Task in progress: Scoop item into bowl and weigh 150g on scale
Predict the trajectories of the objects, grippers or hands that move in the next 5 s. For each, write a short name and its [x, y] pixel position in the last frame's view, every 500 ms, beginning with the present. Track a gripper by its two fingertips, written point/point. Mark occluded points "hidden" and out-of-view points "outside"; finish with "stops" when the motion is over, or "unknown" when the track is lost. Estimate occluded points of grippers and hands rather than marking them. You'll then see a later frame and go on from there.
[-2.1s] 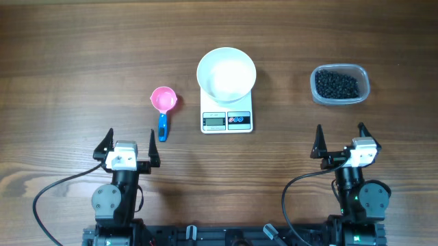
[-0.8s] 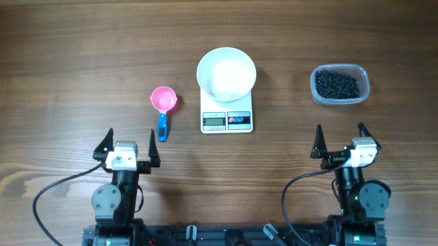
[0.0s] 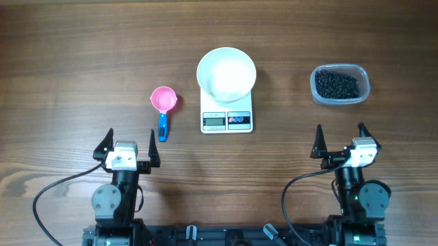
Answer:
pink scoop with blue handle: [164, 109] [164, 109] [164, 109] [164, 109] [164, 109] [165, 109] [170, 102] [182, 73] [219, 78] [229, 82] [232, 80]
left gripper: [112, 128]/[153, 129] [114, 126]/[155, 128] [123, 110]/[159, 115] [153, 85]/[159, 90] [156, 86]/[160, 93] [157, 90]/[160, 98] [161, 89]/[163, 95] [166, 71]/[171, 74] [207, 85]/[211, 89] [218, 89]/[221, 94] [221, 85]/[220, 101]
right gripper: [319, 124]/[361, 123] [312, 125]/[352, 119] [304, 116]/[337, 106] [302, 104]/[312, 98] [298, 105]/[307, 100] [295, 106]/[304, 100] [292, 105]/[300, 99] [275, 99]/[277, 94] [238, 97]/[239, 91] [242, 92]/[243, 87] [247, 90]/[249, 86]

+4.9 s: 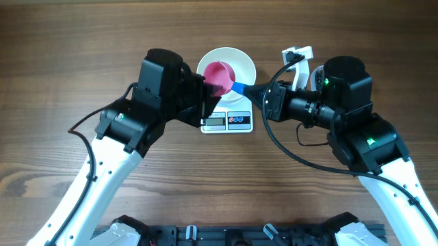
pink scoop with blue handle: [228, 82] [248, 73] [268, 71] [287, 66] [287, 69] [287, 72] stops
left gripper: [220, 87]/[220, 98] [224, 77]/[217, 109] [214, 92]/[220, 99] [231, 113]/[233, 117] [242, 123]/[243, 126] [242, 123]/[243, 126] [242, 121]/[243, 124] [242, 121]/[243, 124] [238, 119]/[240, 122] stops
right gripper: [244, 92]/[245, 87] [261, 83]/[263, 78] [279, 81]/[281, 77] [296, 76]/[298, 72] [296, 79]/[298, 74] [296, 81]/[298, 77] stops

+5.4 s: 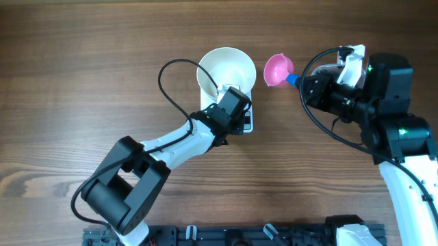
pink scoop with blue handle: [287, 74] [287, 74] [287, 74] [287, 74] [287, 74] [287, 74] [298, 62] [323, 46] [329, 42] stops
left gripper: [238, 120]/[240, 122] [238, 120]/[240, 122] [237, 120]/[239, 123] [234, 122]/[236, 125] [231, 123]/[233, 127] [204, 111]/[205, 126] [183, 95]/[190, 102] [182, 90]/[199, 117] [183, 89]/[205, 123] [183, 89]/[205, 123] [162, 77]/[182, 108]
right gripper: [295, 83]/[297, 79] [295, 83]/[297, 79] [295, 83]/[297, 79] [295, 83]/[297, 79] [295, 83]/[297, 79] [295, 83]/[297, 79] [305, 72]/[308, 68] [325, 56]/[329, 54] [331, 51]/[335, 49] stops

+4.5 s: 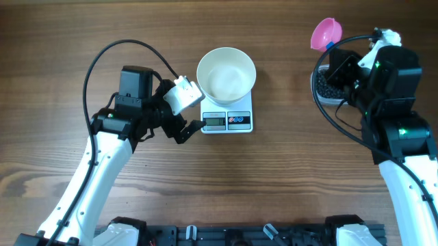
pink scoop with blue handle: [329, 42] [331, 41] [333, 41] [334, 40] [334, 40] [334, 43] [333, 48] [341, 60] [347, 74] [352, 80] [349, 81]
left gripper: [183, 89]/[205, 123] [162, 77]/[182, 108] [166, 87]/[184, 116] [169, 94]/[185, 124] [172, 95]/[185, 129] stops
right gripper: [331, 51]/[335, 49] [332, 51]/[336, 49] [334, 51]/[338, 49] [335, 51]/[339, 49] [335, 51]/[339, 49] [334, 52]/[338, 50] [334, 57]/[338, 55] [342, 67]/[346, 64] [347, 75]/[350, 71] [353, 78]/[355, 74] [354, 79]/[355, 75]

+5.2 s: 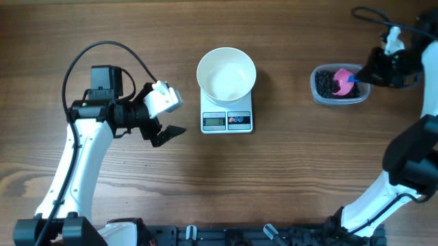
pink scoop with blue handle: [348, 81] [341, 82] [326, 76] [310, 69] [294, 61] [250, 65] [237, 65] [236, 59] [286, 63] [335, 67] [373, 72]
right gripper: [355, 80]/[355, 76] [349, 83]/[349, 79] [338, 78]/[338, 74] [326, 72]/[327, 67] [314, 65]/[315, 60] [268, 67]/[267, 63] [244, 65]/[243, 61] [238, 62]/[237, 58] [287, 65]/[287, 61] [336, 68]/[337, 63] [373, 71]/[374, 67]

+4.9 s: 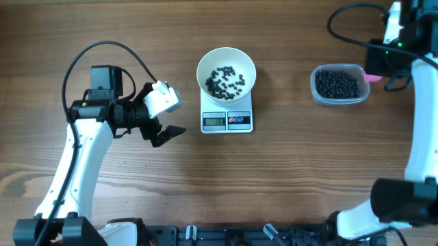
pink scoop with blue handle: [375, 70] [363, 79] [352, 82] [343, 76] [333, 68] [323, 60] [286, 62] [242, 66] [236, 63] [304, 54] [357, 47]
right gripper: [376, 70]/[376, 66] [363, 76]/[364, 72] [352, 79]/[353, 75] [348, 75]/[349, 71] [345, 70]/[345, 66] [341, 64]/[342, 60] [299, 64]/[299, 60] [246, 66]/[246, 62] [238, 65]/[237, 61] [307, 56]/[307, 51] [360, 49]/[360, 44]

